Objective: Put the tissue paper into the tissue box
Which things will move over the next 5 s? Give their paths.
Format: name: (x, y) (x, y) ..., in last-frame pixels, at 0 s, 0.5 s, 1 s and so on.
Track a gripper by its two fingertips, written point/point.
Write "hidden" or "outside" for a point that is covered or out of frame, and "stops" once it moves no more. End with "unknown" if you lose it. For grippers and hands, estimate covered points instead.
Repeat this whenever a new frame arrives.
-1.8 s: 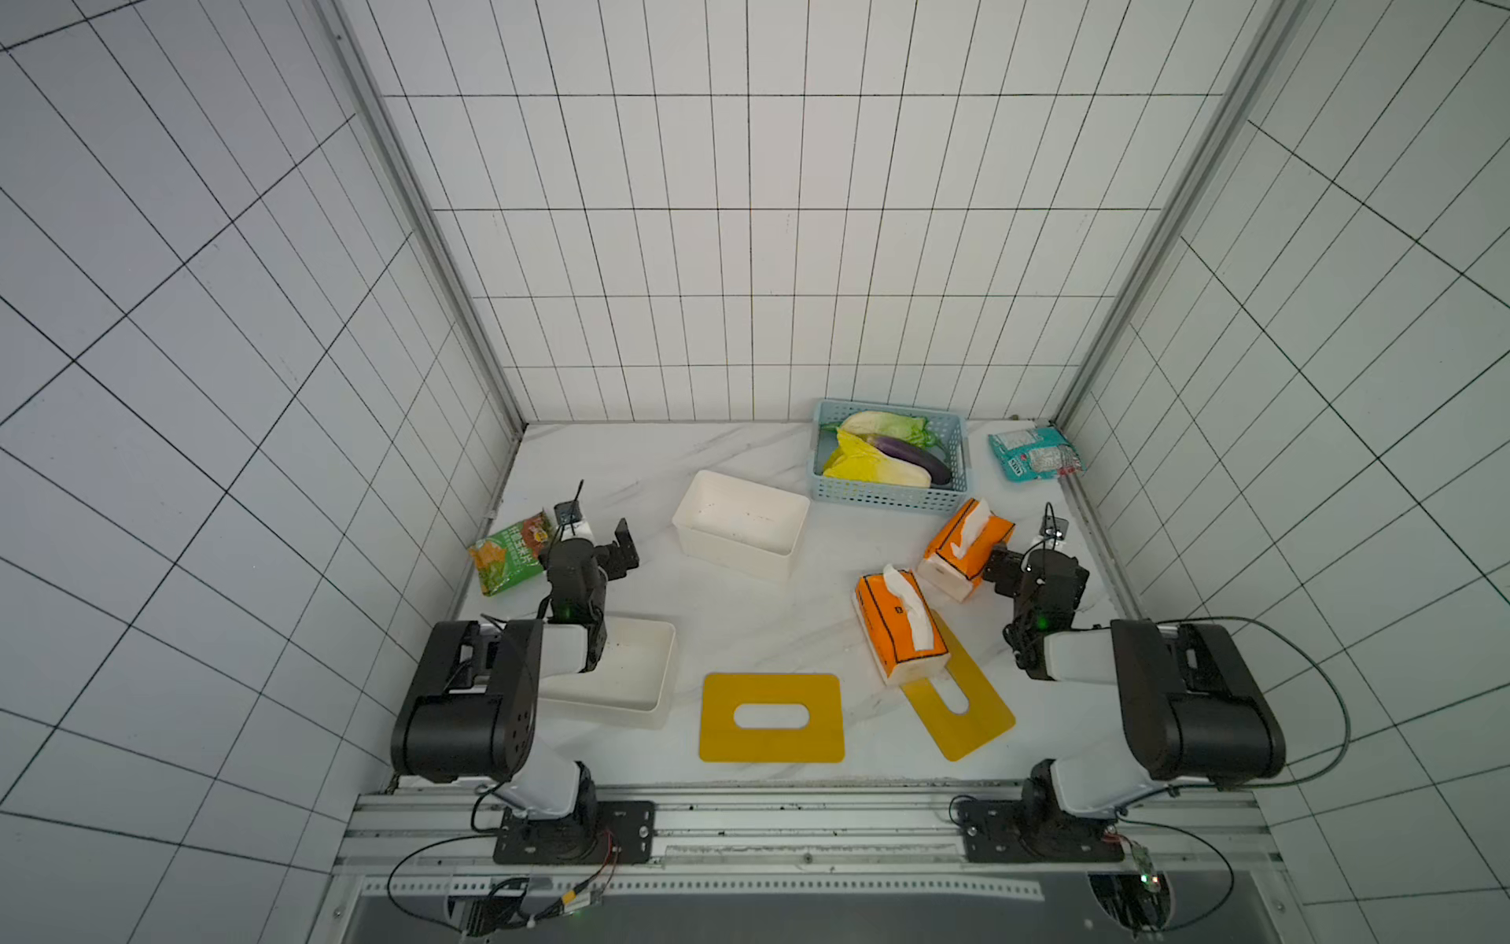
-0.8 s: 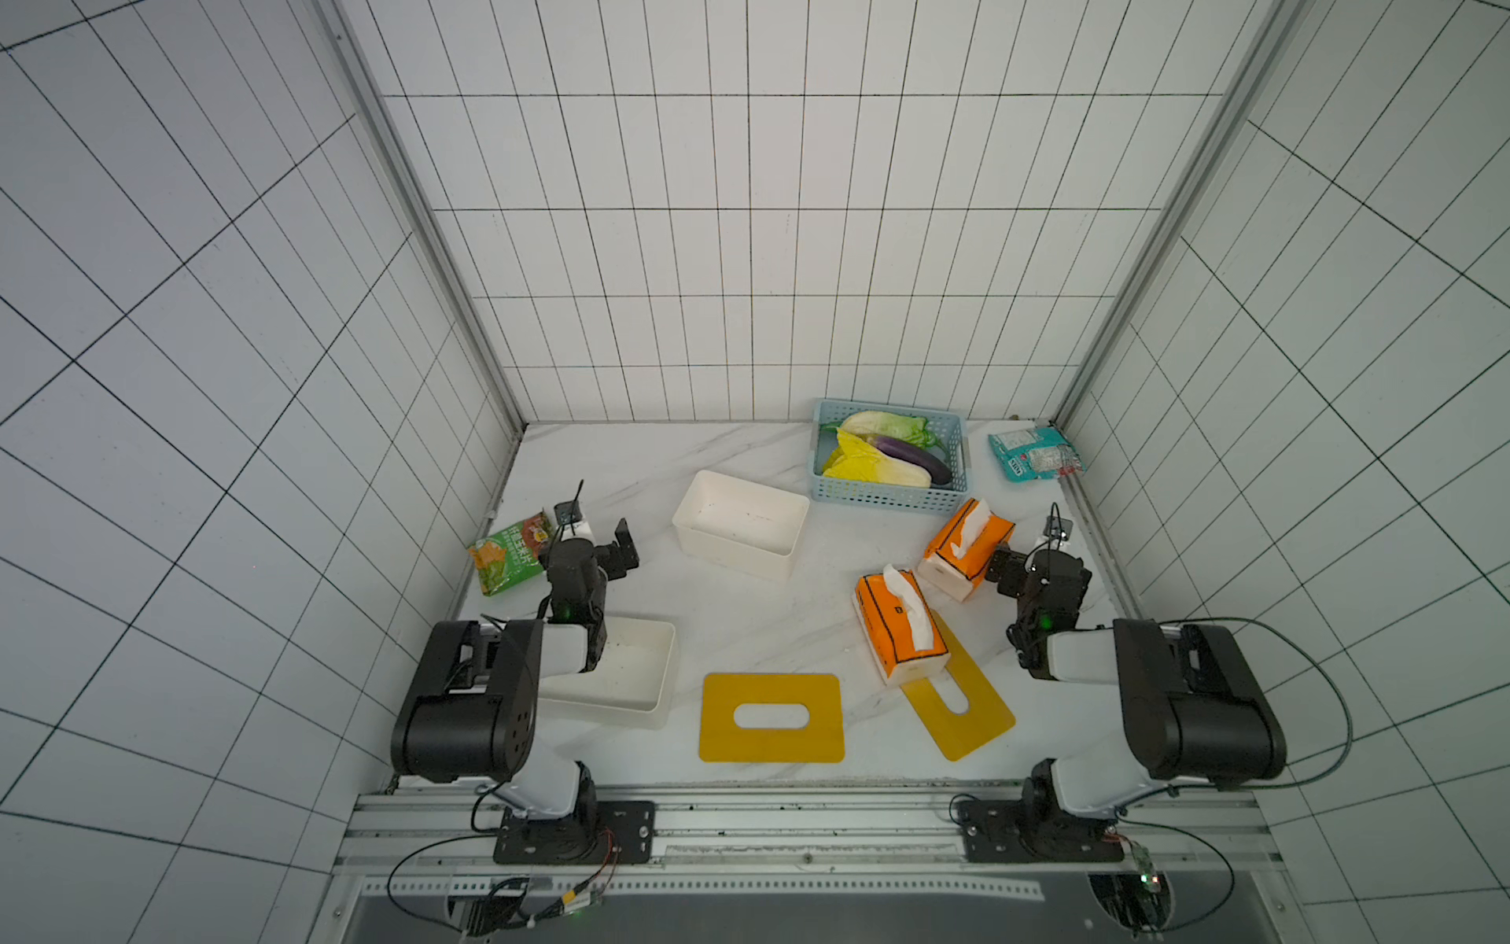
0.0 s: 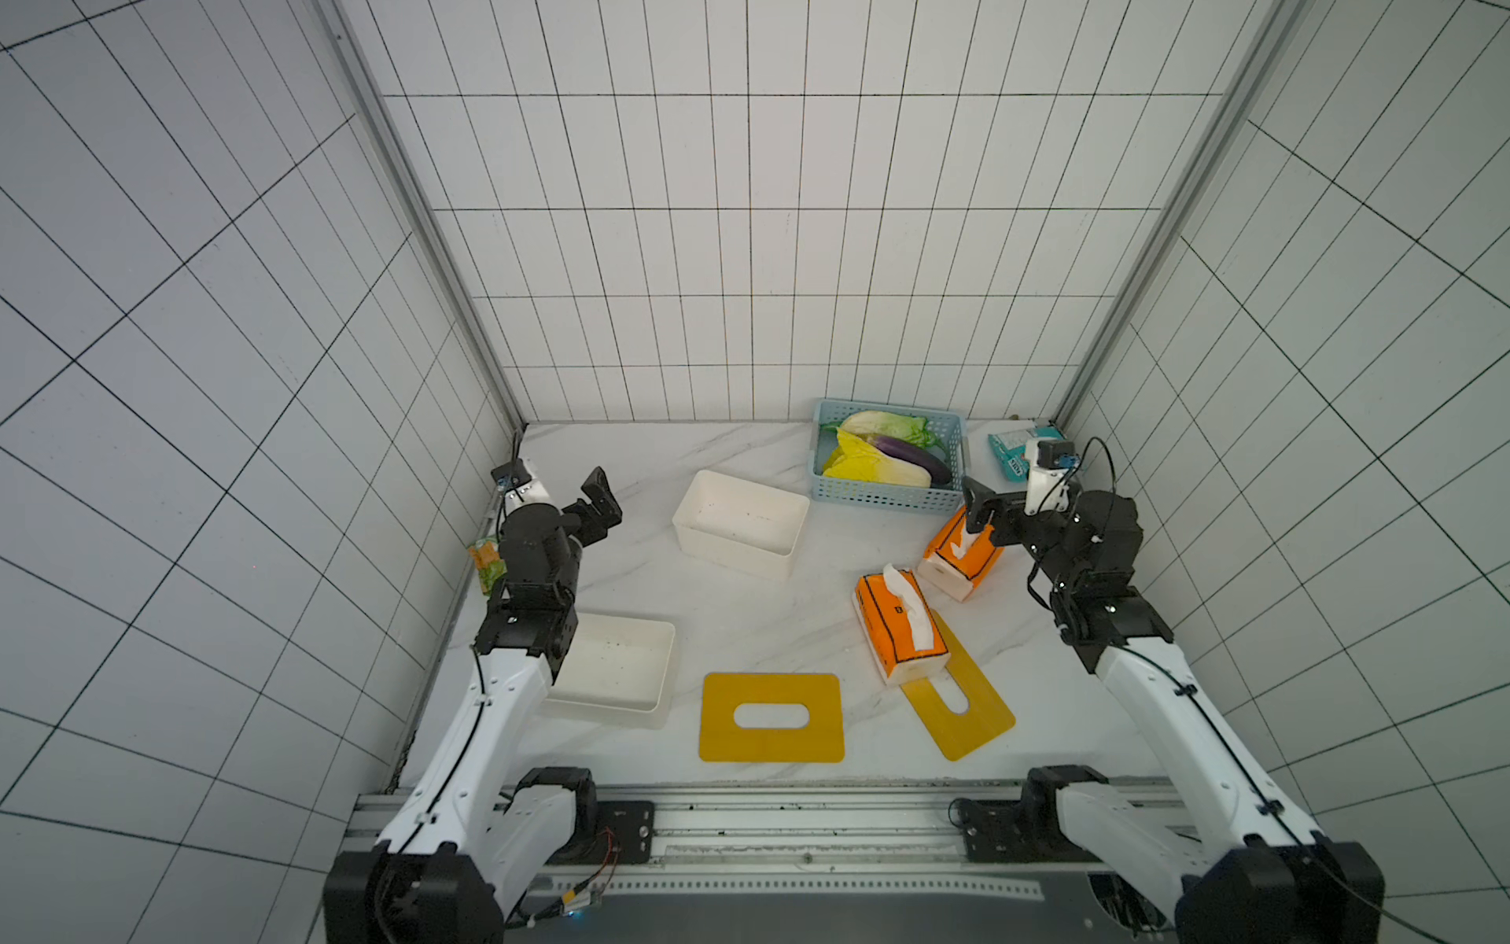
orange tissue pack: (899, 623) (899, 623) (899, 623) (899, 623) (899, 623) (899, 623) (896, 623) (893, 621) (878, 588) (842, 511) (773, 469)
robot's left gripper: (539, 501)/(596, 475) (548, 503)/(608, 484) (573, 516)/(629, 500) (602, 511)/(652, 494) stops
robot's right gripper: (965, 479)/(1027, 473) (856, 591)/(887, 543) (881, 585)/(937, 566) (882, 615)/(940, 609) (885, 636)/(943, 629) (879, 640)/(936, 636) (872, 643)/(928, 638) (864, 645)/(920, 637) (868, 624)/(906, 616) (844, 533)/(875, 518) (774, 481)/(794, 460)

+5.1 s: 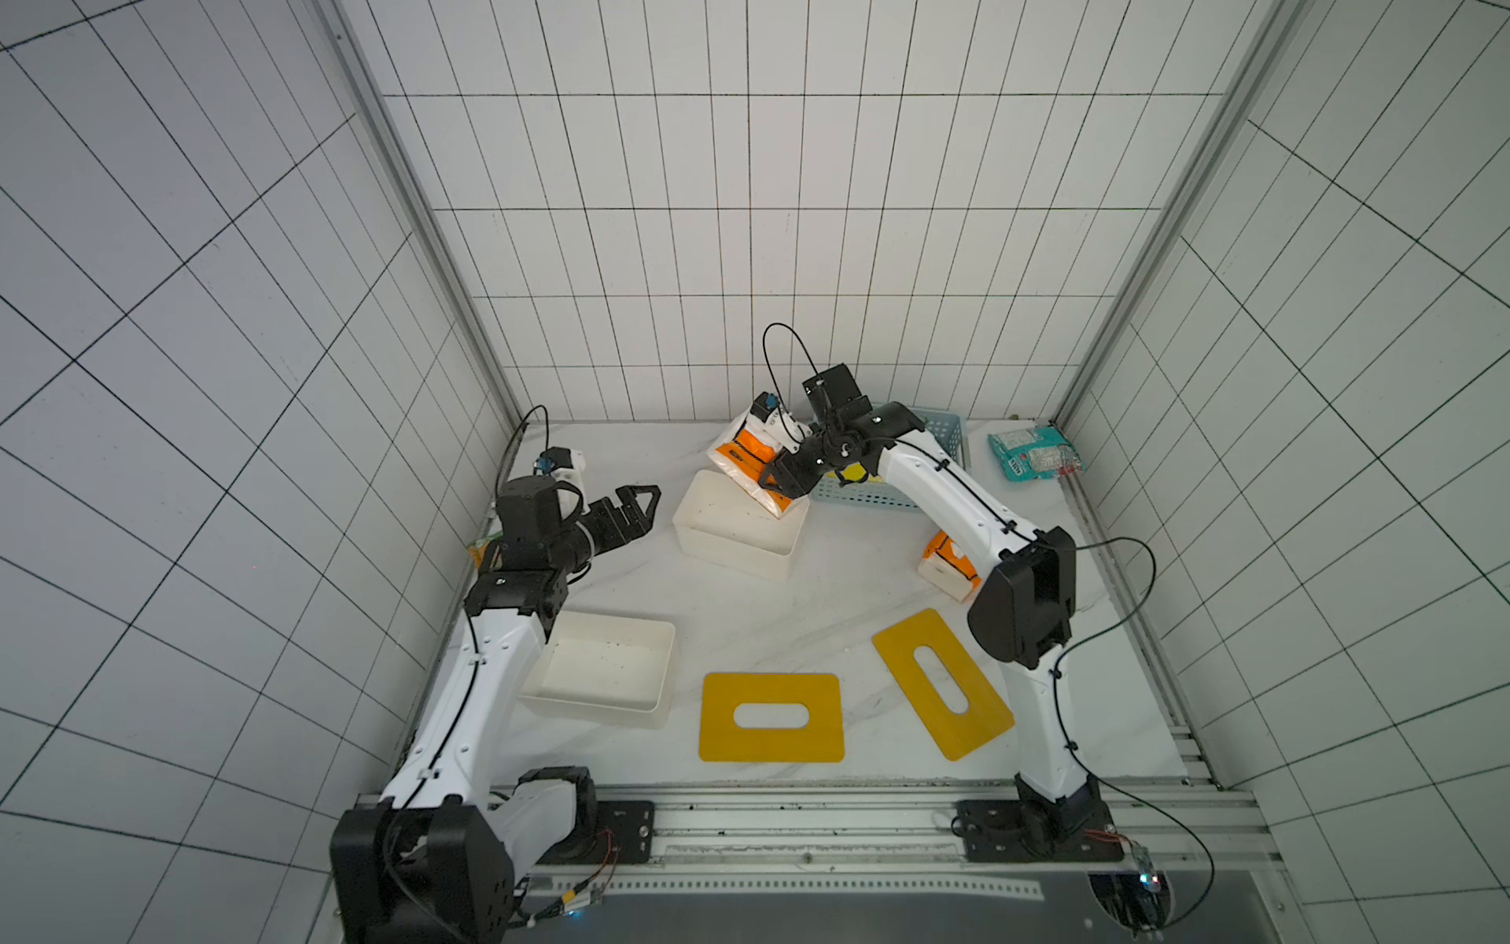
orange tissue pack: (757, 463) (750, 505) (747, 518) (746, 527) (746, 529) (749, 530) (764, 536) (790, 557) stops
white tissue box: (741, 522) (741, 522) (739, 525) (739, 525) (741, 524) (743, 525) (755, 533) (781, 555) stops
robot's left gripper: (609, 513)/(655, 493) (609, 515)/(655, 495) (610, 515)/(655, 495) (610, 515)/(655, 495) (636, 491)/(678, 469) (667, 506)/(705, 482) (695, 534)/(732, 509) (718, 567)/(756, 543) (662, 510)/(711, 498) (624, 511)/(683, 510) (623, 512)/(682, 512)
robot's right gripper: (763, 481)/(780, 461) (752, 520)/(768, 499) (745, 547)/(764, 513) (743, 518)/(771, 479) (799, 502)/(843, 504) (784, 518)/(820, 538) (782, 524)/(816, 545) (808, 538)/(844, 557) (798, 598)/(829, 562) (788, 734)/(784, 667) (785, 768)/(779, 709)

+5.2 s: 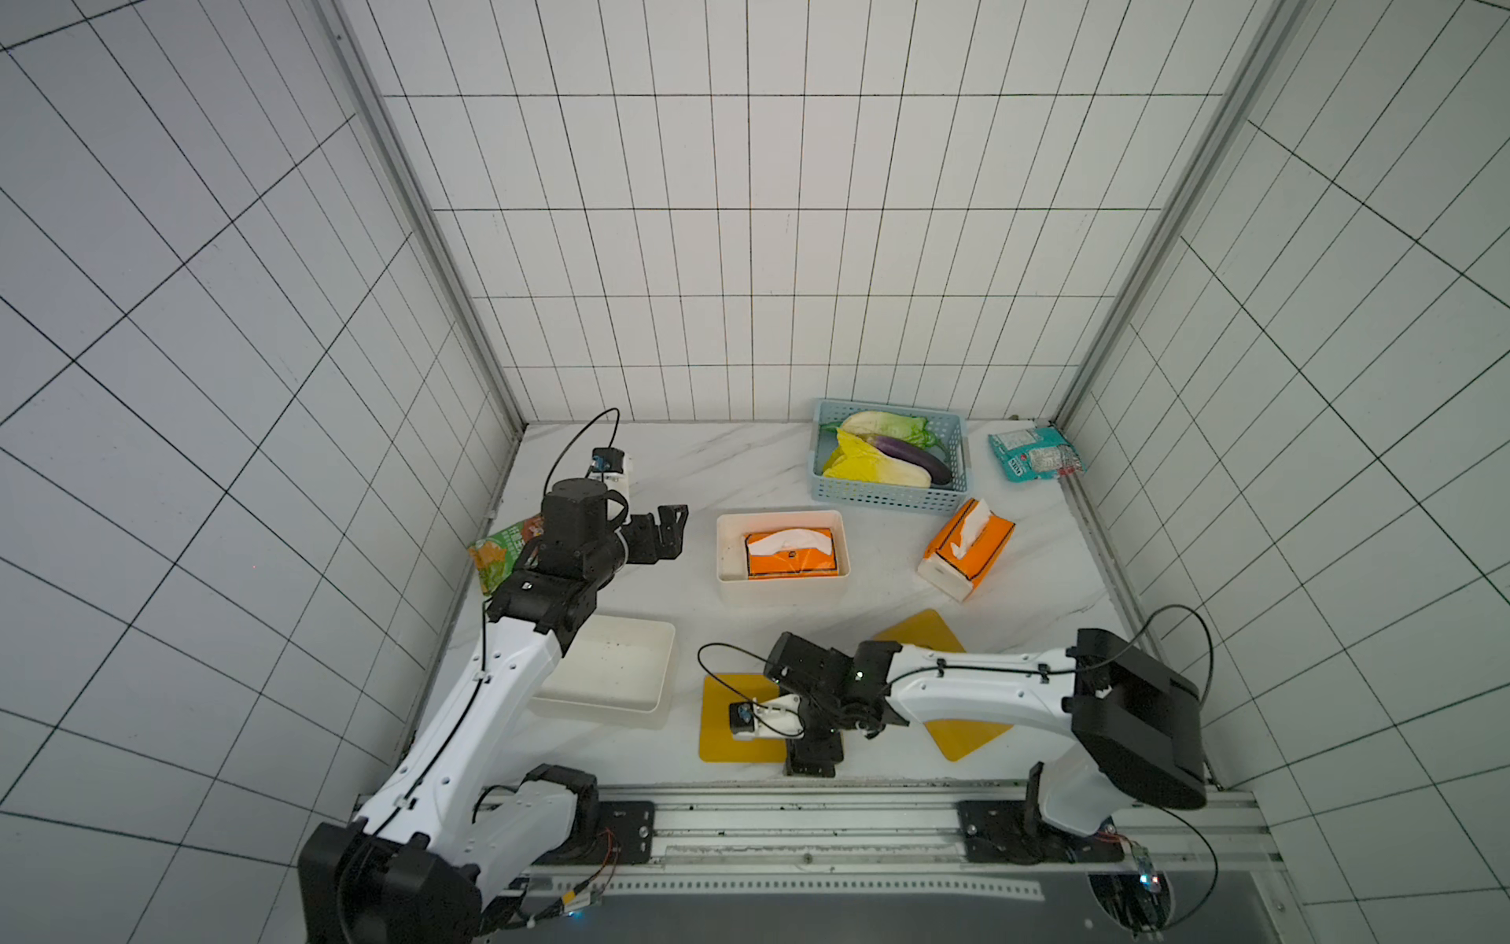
yellow slotted lid: (771, 717) (771, 717) (771, 717) (771, 717) (773, 700) (786, 655) (802, 626) (808, 622) (811, 618) (814, 610) (791, 570)
robot's left gripper: (623, 512)/(682, 512) (622, 514)/(681, 514) (622, 515)/(681, 515) (621, 515)/(681, 515) (619, 514)/(679, 514) (625, 518)/(679, 513) (706, 570)/(732, 554) (746, 608)/(765, 596) (773, 622)/(785, 615) (786, 615)/(787, 614) (756, 573)/(758, 572)
robot's right gripper: (787, 775)/(782, 718) (790, 775)/(787, 722) (787, 772)/(784, 728) (784, 762)/(783, 730) (785, 752)/(785, 721) (799, 702)/(802, 670) (817, 680)/(822, 648) (822, 677)/(827, 645) (822, 671)/(828, 640) (821, 657)/(824, 645) (822, 630)/(850, 580)

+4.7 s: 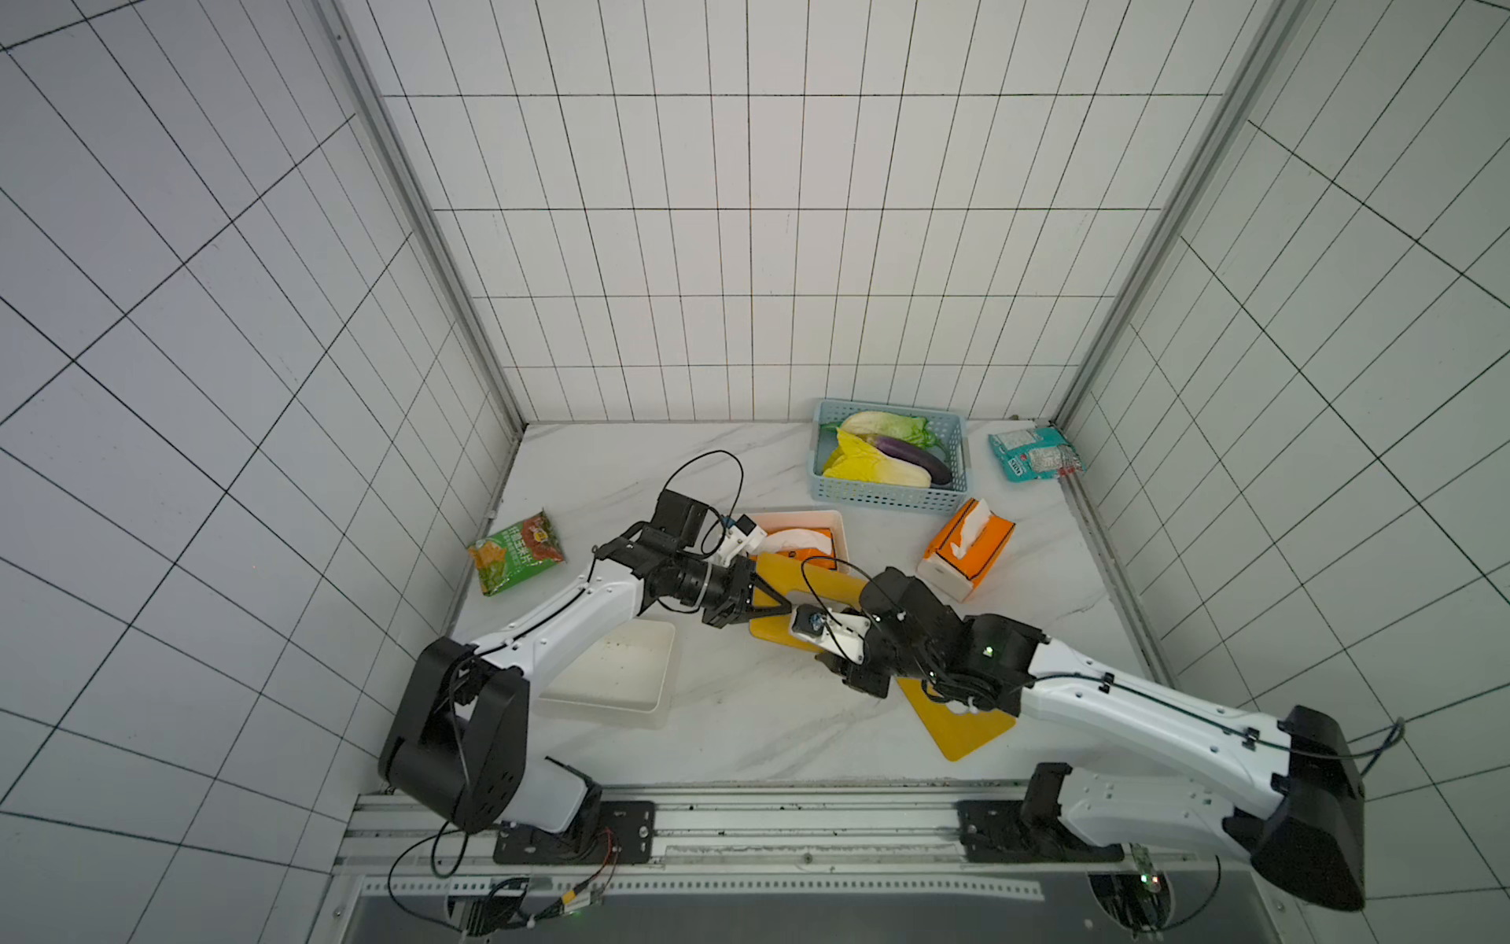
yellow slotted lid: (816, 607) (774, 545) (774, 540) (781, 540) (787, 539) (793, 539) (793, 544) (789, 538) stops
robot's left gripper: (786, 611)/(787, 610) (741, 558)/(742, 557) (738, 553)/(738, 552) (750, 555)/(751, 554) (755, 551)/(755, 550) (754, 554)/(758, 549) (704, 519)/(736, 507) (679, 514)/(725, 505) (684, 525)/(729, 516) (692, 539)/(736, 530) (693, 547)/(738, 536)
robot's right gripper: (818, 659)/(825, 631) (831, 593)/(863, 552) (865, 537)/(880, 540) (859, 514)/(859, 528) (848, 524)/(844, 535) (847, 528)/(847, 530) (845, 535)/(845, 537) (833, 525)/(833, 528) stops

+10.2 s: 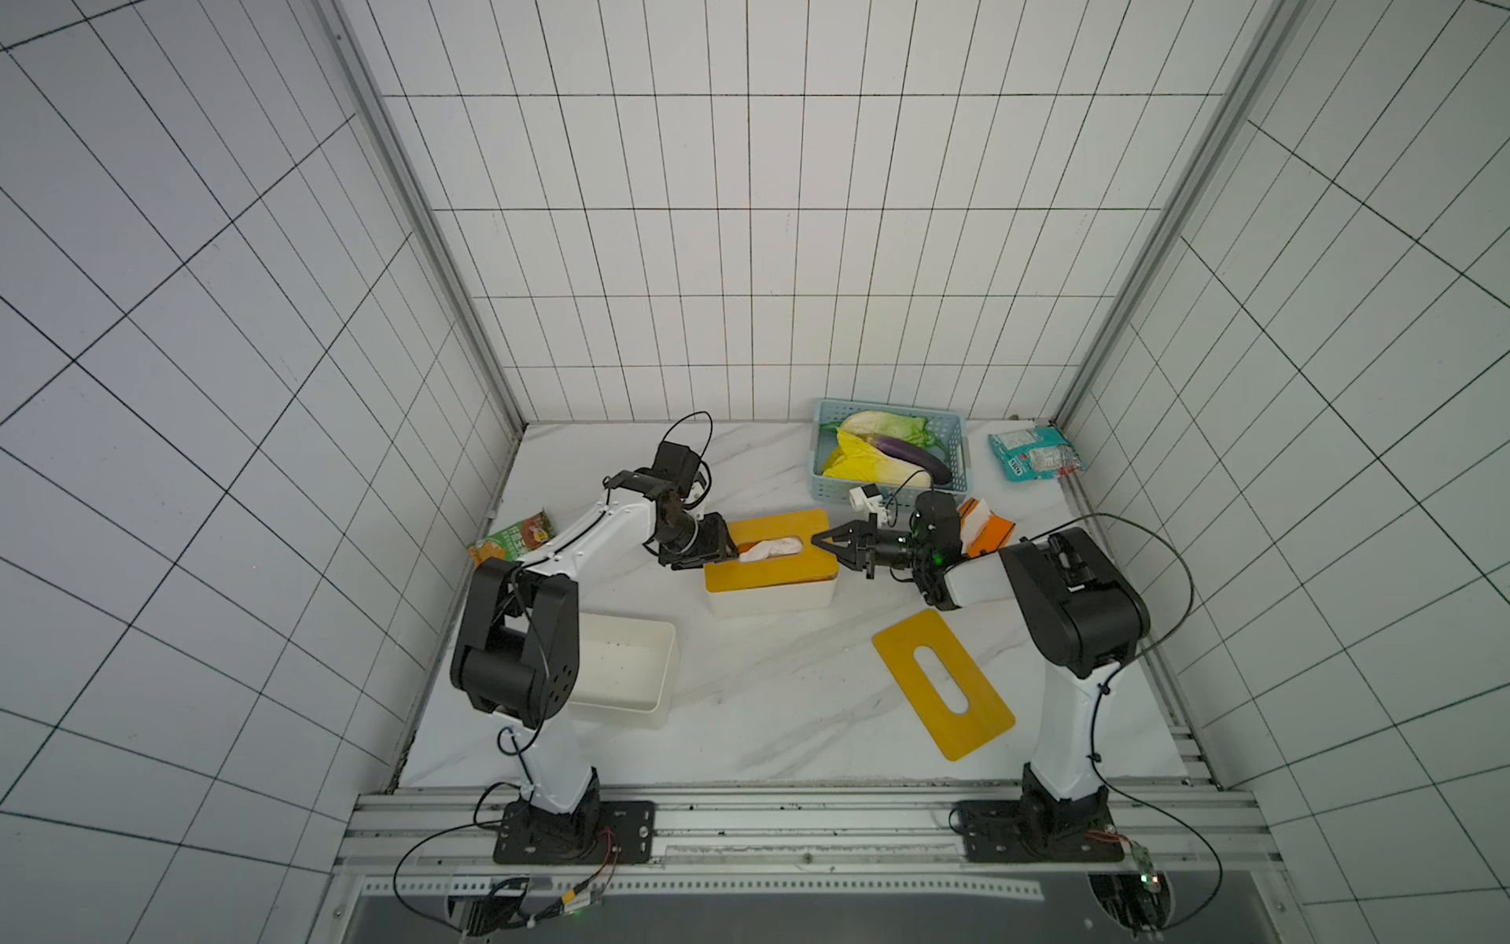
robot's left gripper: (709, 563)/(735, 558) (710, 559)/(735, 557) (709, 563)/(733, 561) (709, 563)/(732, 562) (705, 563)/(739, 561) (675, 513)/(722, 513) (646, 506)/(700, 509) stops
robot's right gripper: (811, 541)/(811, 544) (821, 537)/(822, 549) (845, 543)/(850, 559) (826, 556)/(838, 573) (827, 570)/(846, 579) (807, 549)/(826, 536) (770, 558)/(783, 536) (768, 576)/(778, 556) (768, 566)/(775, 553) (772, 562)/(773, 560) (767, 550)/(774, 536)

